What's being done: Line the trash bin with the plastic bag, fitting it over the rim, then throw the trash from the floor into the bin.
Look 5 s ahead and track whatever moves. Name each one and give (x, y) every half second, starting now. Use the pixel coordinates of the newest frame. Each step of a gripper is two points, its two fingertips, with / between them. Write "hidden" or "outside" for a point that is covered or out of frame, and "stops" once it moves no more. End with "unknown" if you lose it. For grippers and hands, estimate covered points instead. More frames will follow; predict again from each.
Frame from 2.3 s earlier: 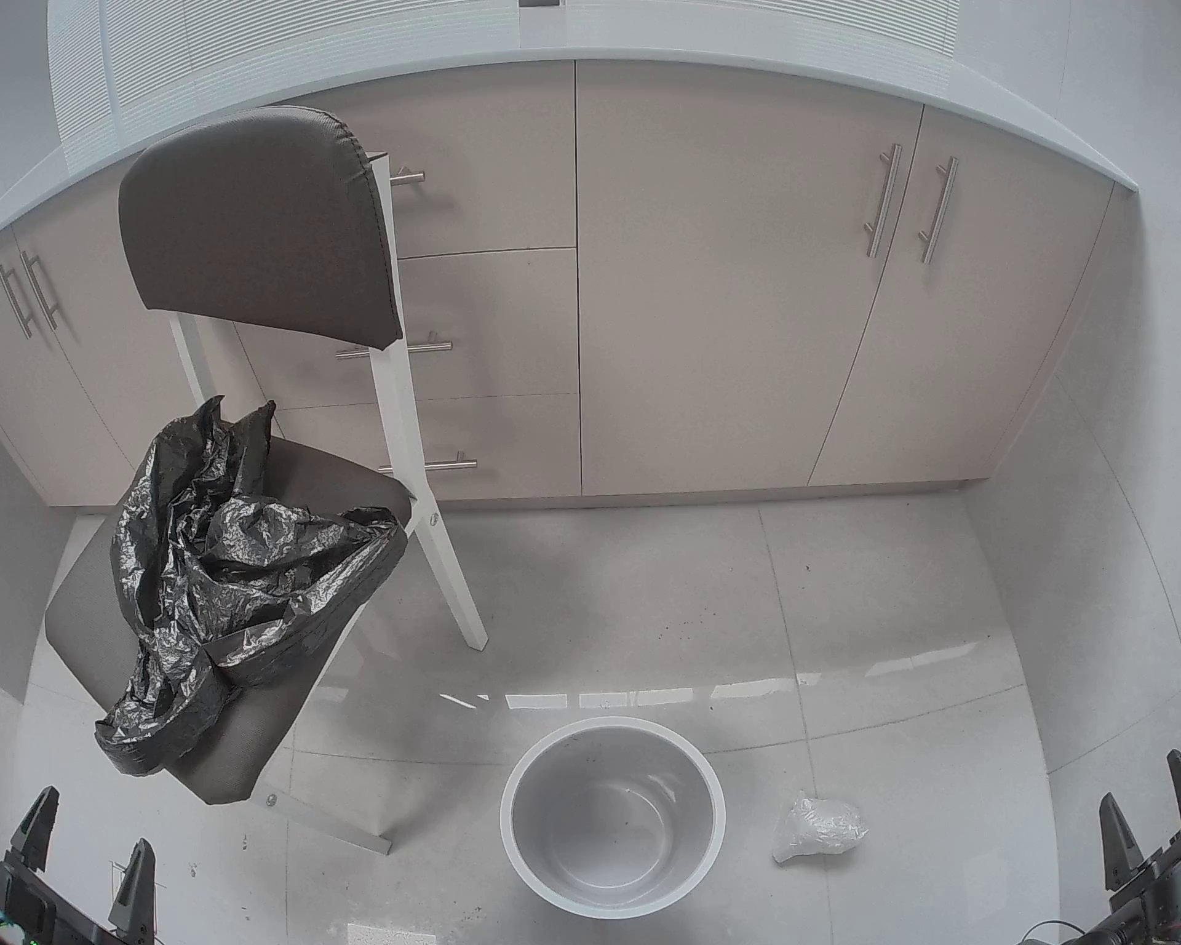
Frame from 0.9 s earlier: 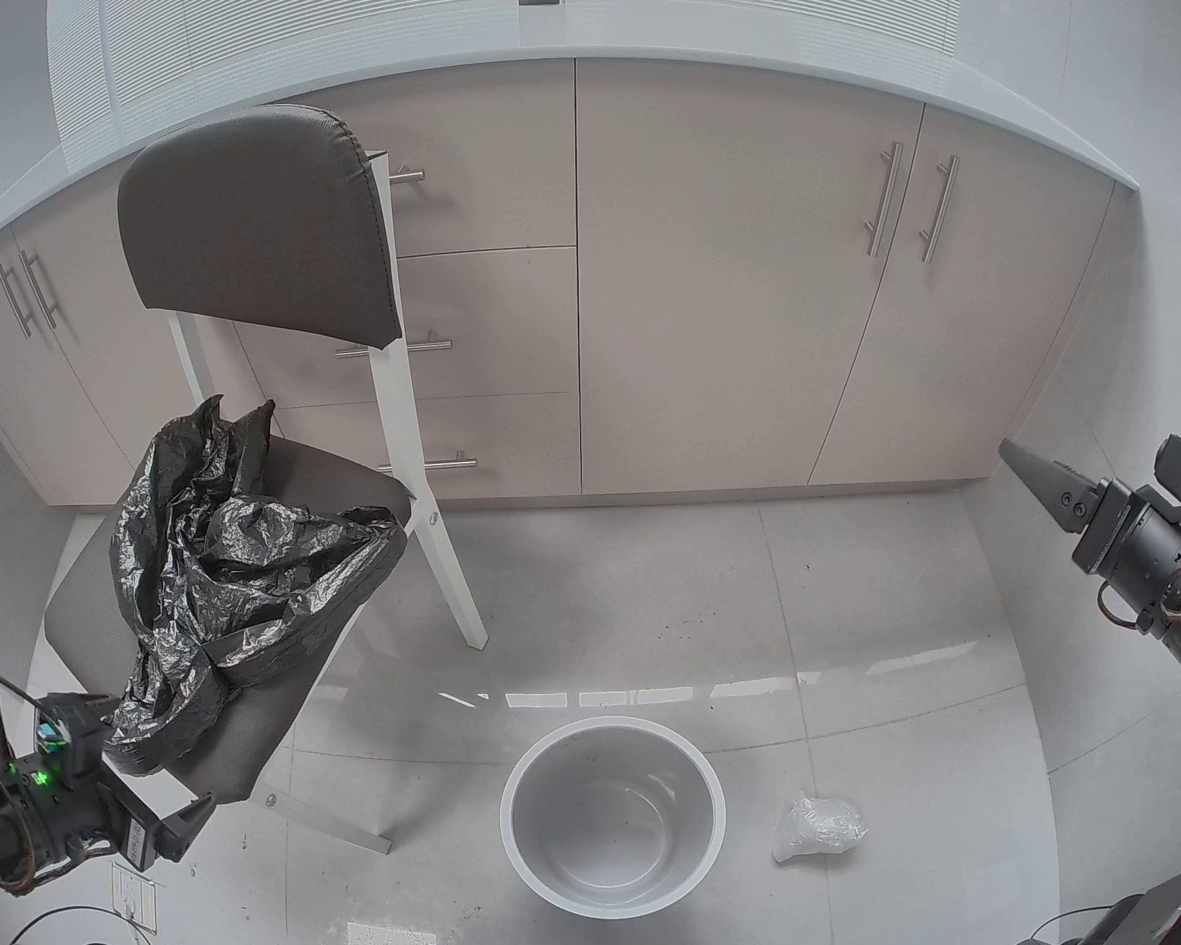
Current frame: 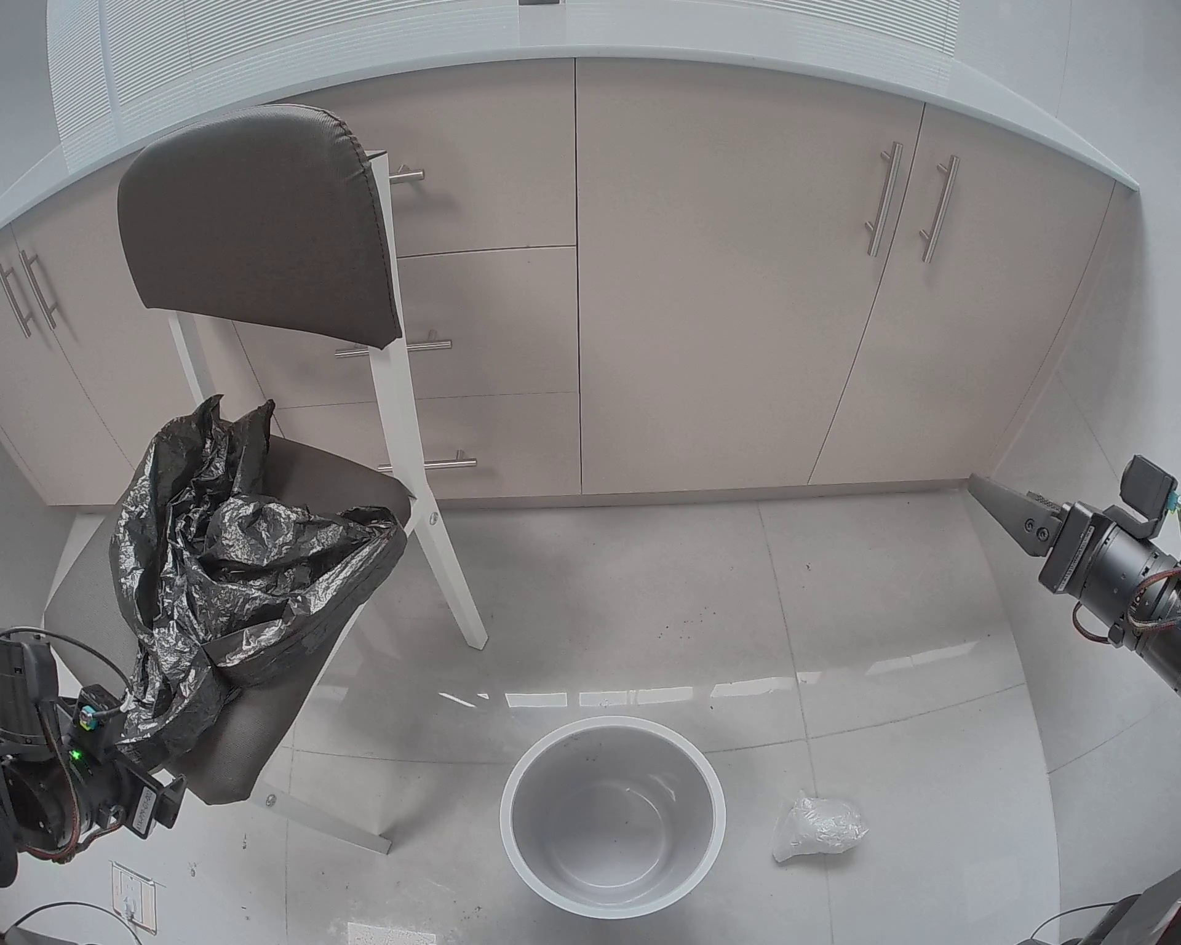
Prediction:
black plastic bag: (233, 574) (235, 564) (237, 553) (240, 543) (242, 536) (245, 530) (245, 529) (269, 521) (367, 519) (421, 624) (486, 638)
robot's left gripper: (94, 709)/(180, 778) (102, 706)/(185, 766) (94, 656)/(177, 705) (78, 666)/(161, 712) (60, 652)/(142, 693) (61, 640)/(131, 674) (93, 655)/(96, 656) (138, 641)/(142, 642) (285, 582)/(288, 581) (411, 669)/(413, 667) (460, 665)/(461, 664)
robot's right gripper: (976, 474)/(1031, 492) (970, 482)/(1026, 500) (973, 479)/(1028, 497) (973, 479)/(1028, 498) (971, 482)/(1027, 500) (970, 485)/(1026, 503) (970, 486)/(1026, 503) (971, 484)/(1027, 501) (962, 489)/(1016, 511) (890, 559)/(950, 572) (801, 645)/(872, 635)

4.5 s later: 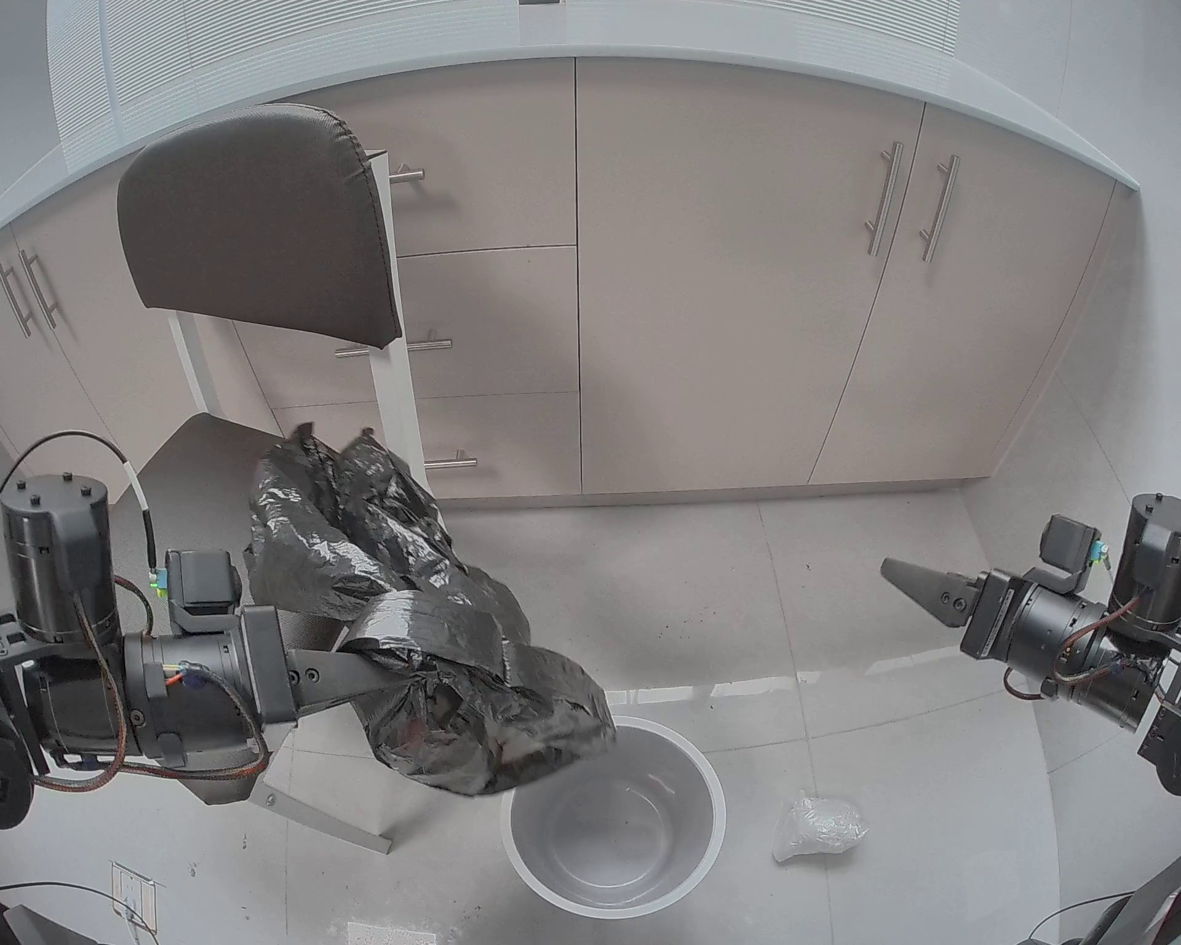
black plastic bag: (421, 624) (486, 638) (539, 649) (537, 646) (534, 643) (531, 641) (536, 641) (550, 645) (602, 677) (661, 709) (679, 740)
robot's left gripper: (411, 669)/(413, 667) (460, 665)/(461, 664) (477, 591)/(477, 588) (471, 586)/(472, 583) (465, 582)/(465, 579) (464, 583)/(465, 580) (464, 586)/(465, 583) (464, 588)/(464, 585) (489, 625)/(491, 622) (556, 710)/(559, 709) (590, 753)/(593, 752)
robot's right gripper: (890, 559)/(950, 572) (801, 645)/(872, 635) (684, 784)/(763, 733) (681, 783)/(761, 736) (648, 754)/(731, 711) (643, 734)/(729, 689) (648, 720)/(715, 685) (680, 697)/(684, 695) (707, 724)/(710, 721) (750, 756)/(752, 753) (739, 788)/(741, 785)

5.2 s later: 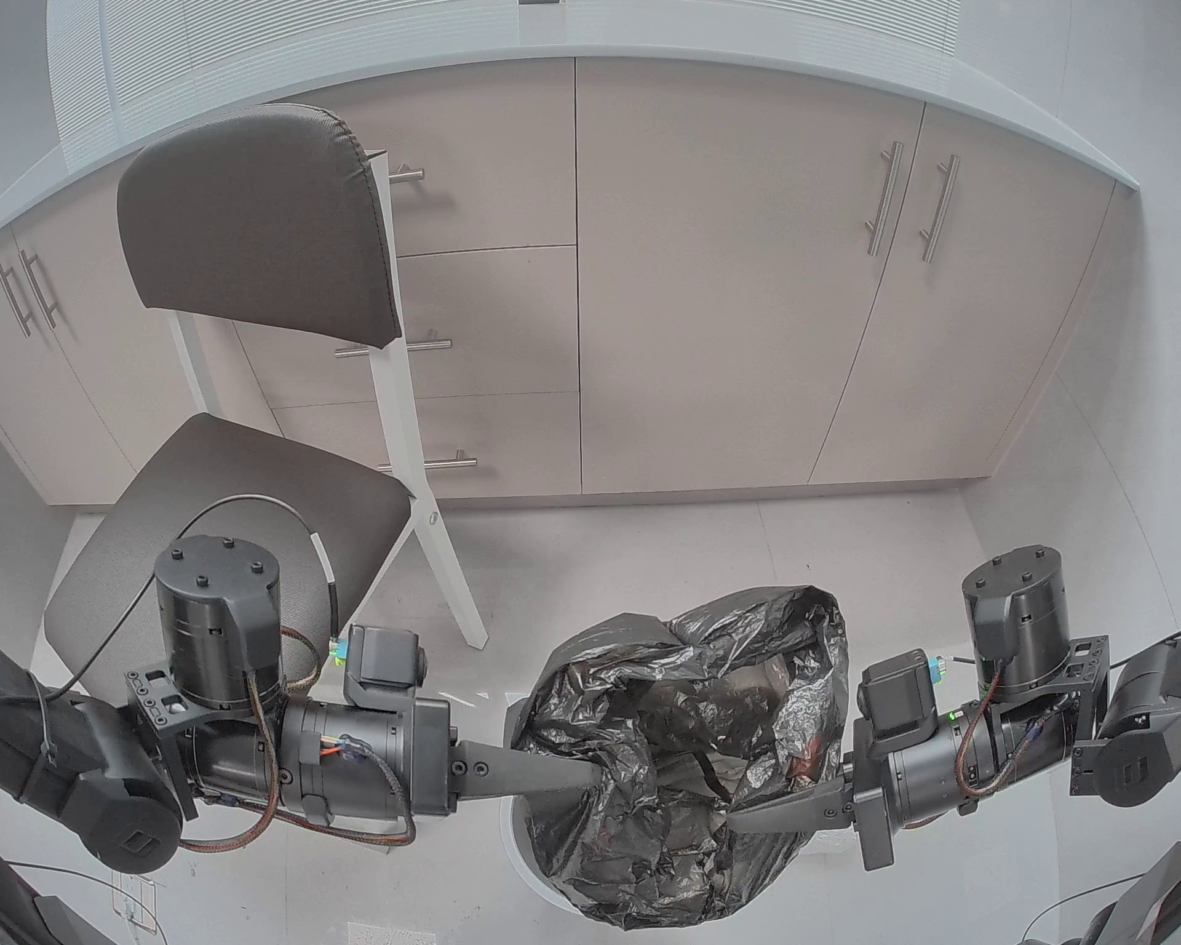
black plastic bag: (675, 753) (651, 795) (638, 818) (638, 802) (632, 791) (624, 786) (622, 796) (619, 803) stops
robot's left gripper: (591, 774)/(594, 773) (567, 803)/(569, 803) (550, 822)/(552, 822) (568, 823)/(570, 823) (557, 807)/(559, 806) (547, 781)/(549, 780) (540, 779)/(542, 778) (540, 790)/(543, 789) (536, 802)/(539, 802) (515, 803)/(519, 804) (508, 798)/(512, 799)
robot's right gripper: (731, 815)/(733, 811) (712, 874)/(713, 871) (699, 913)/(700, 909) (692, 859)/(693, 856) (678, 833)/(679, 830) (671, 810)/(673, 807) (678, 818)/(680, 816) (679, 825)/(682, 823) (686, 814)/(689, 812) (685, 807)/(688, 805) (696, 782)/(700, 780)

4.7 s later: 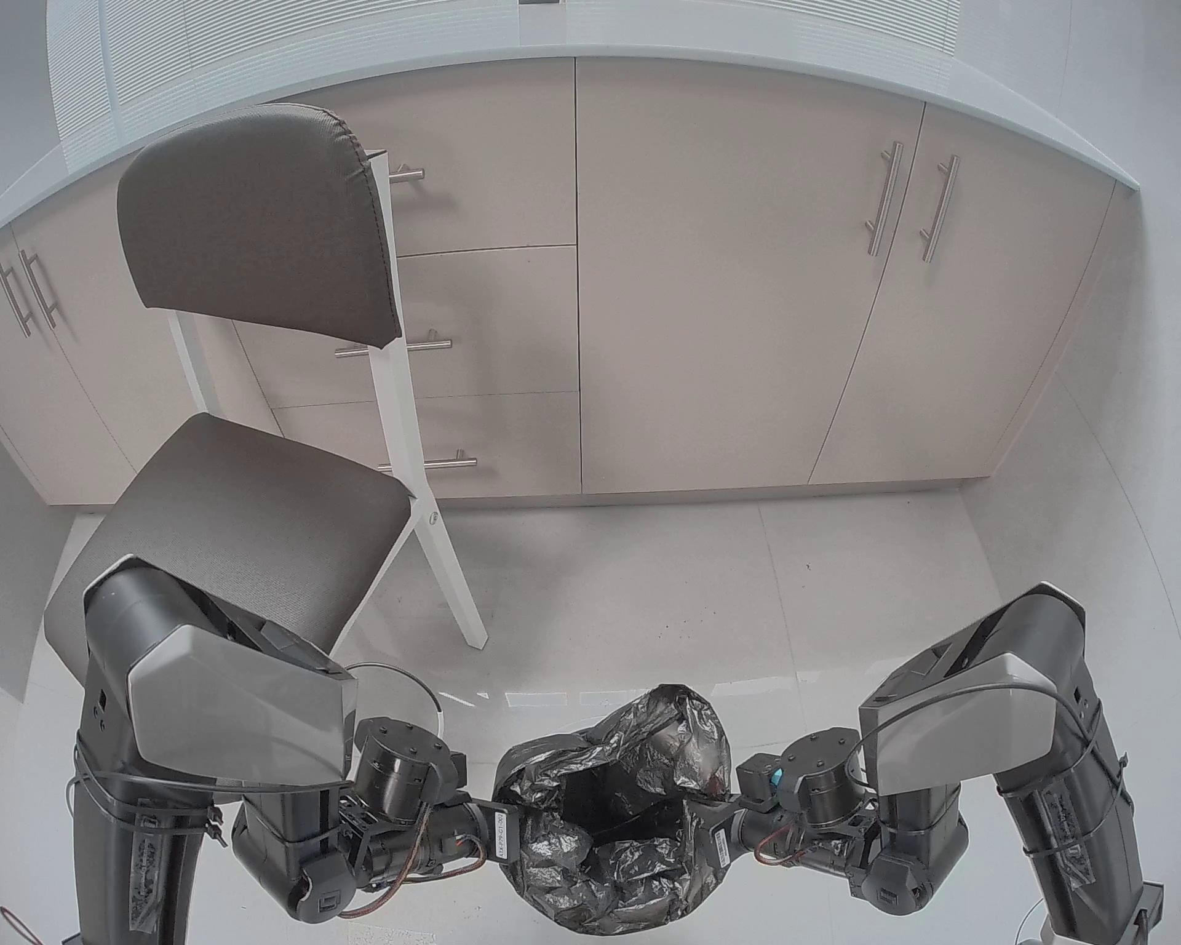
robot's left gripper: (517, 807)/(521, 808) (503, 795)/(507, 795) (503, 797)/(507, 798) (504, 798)/(508, 798) (505, 798)/(508, 798) (511, 788)/(515, 788) (516, 788)/(519, 789) (516, 789)/(519, 789) (511, 767)/(522, 768) (464, 745)/(546, 747) (447, 742)/(529, 741)
robot's right gripper: (692, 798)/(694, 796) (701, 772)/(704, 770) (718, 767)/(721, 766) (720, 762)/(726, 760) (675, 776)/(756, 741) (643, 739)/(725, 696) (624, 739)/(702, 694) (618, 714)/(694, 668) (617, 699)/(693, 655) (612, 692)/(689, 649) (632, 675)/(716, 637)

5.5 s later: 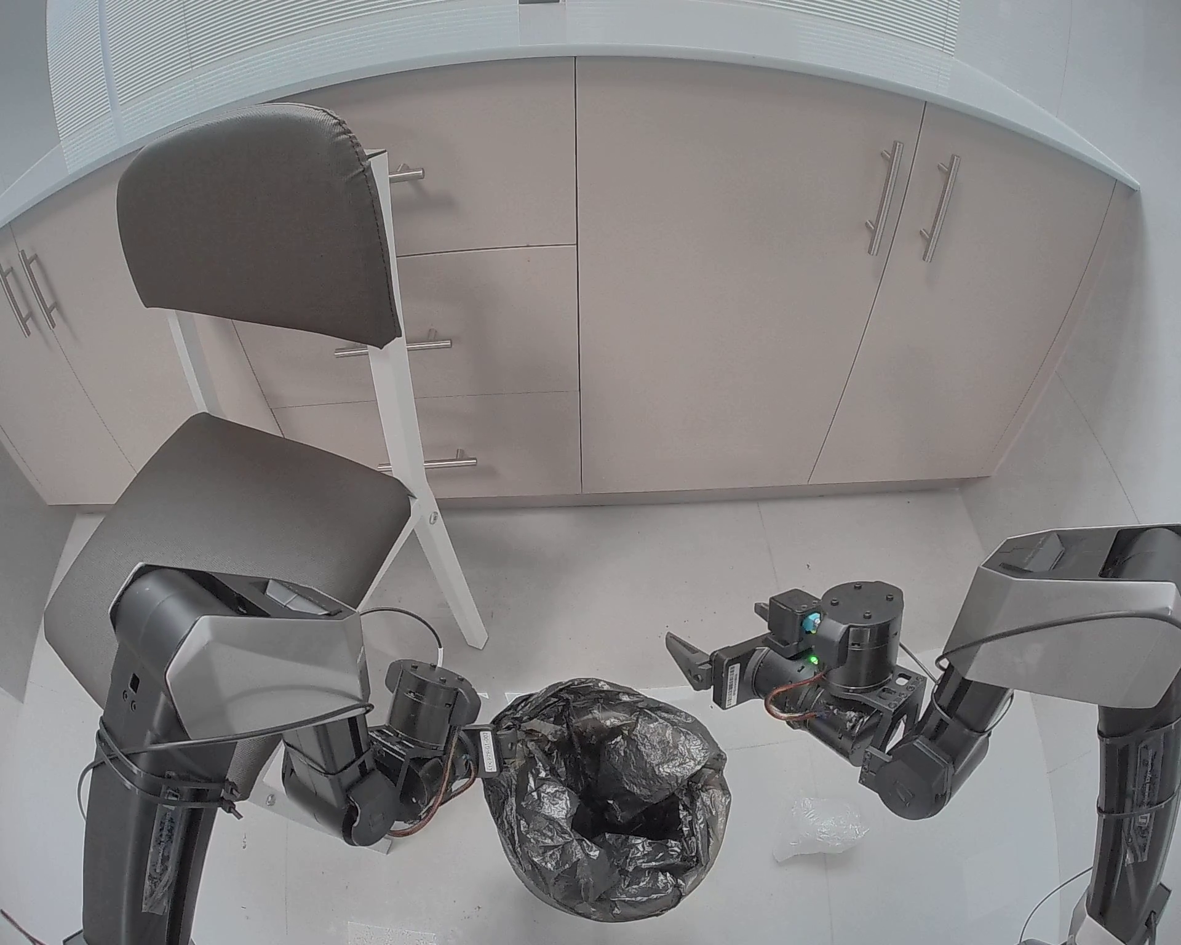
robot's left gripper: (429, 735)/(511, 731) (418, 749)/(501, 749) (427, 748)/(511, 742) (494, 762)/(572, 748) (492, 772)/(570, 762) stops
robot's right gripper: (673, 633)/(756, 605) (679, 630)/(762, 603) (677, 638)/(760, 610) (647, 697)/(726, 663) (606, 693)/(684, 658) (587, 703)/(664, 668) (584, 697)/(660, 668) (608, 670)/(684, 655) (634, 687)/(710, 671) (607, 775)/(687, 741) (619, 763)/(697, 733)

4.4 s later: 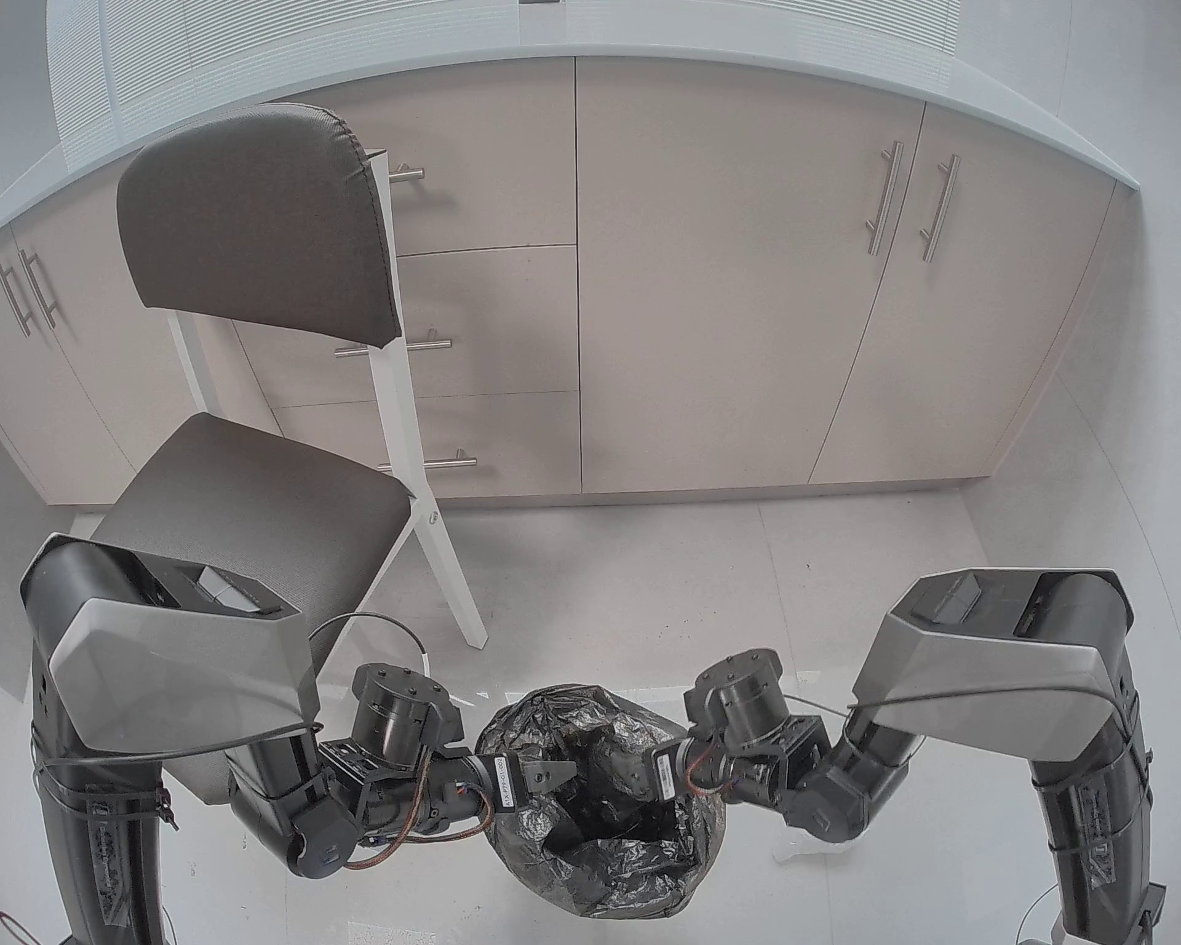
robot's right gripper: (618, 750)/(698, 721) (608, 775)/(687, 743) (647, 736)/(725, 712) (669, 707)/(746, 690) (675, 690)/(751, 679) (725, 592)/(798, 595) (779, 479)/(848, 483) (812, 714)/(870, 689) (785, 748)/(841, 720) (760, 760)/(811, 726) (764, 794)/(811, 757)

